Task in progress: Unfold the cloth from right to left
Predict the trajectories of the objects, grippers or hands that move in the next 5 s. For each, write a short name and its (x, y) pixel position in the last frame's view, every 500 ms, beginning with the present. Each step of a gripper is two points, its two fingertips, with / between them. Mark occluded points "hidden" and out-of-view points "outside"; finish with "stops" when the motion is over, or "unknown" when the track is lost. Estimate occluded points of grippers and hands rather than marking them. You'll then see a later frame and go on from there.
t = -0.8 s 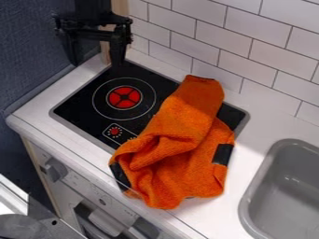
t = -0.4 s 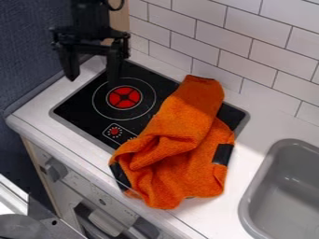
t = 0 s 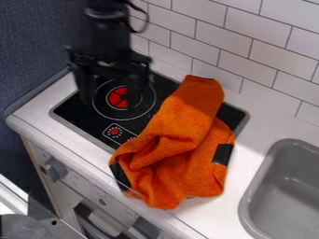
orange cloth with black tape: (177, 147) (177, 147) (177, 147) (177, 147) (177, 148) (177, 148) (178, 148) (178, 139) (176, 133) (172, 131) (168, 129)
black robot gripper: (86, 103)/(133, 107) (108, 115)/(153, 125) (131, 126)/(173, 142) (153, 137)/(192, 159) (156, 143)/(190, 163) (155, 148)/(181, 163) (161, 151)/(169, 157) (139, 106)/(148, 108) (117, 75)/(130, 75) (95, 66)/(117, 66) (73, 57)/(104, 56)

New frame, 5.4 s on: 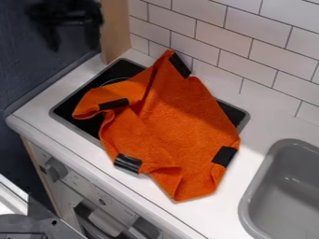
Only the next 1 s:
black robot gripper: (55, 50)/(93, 49) (79, 59)/(122, 62) (103, 67)/(151, 76)

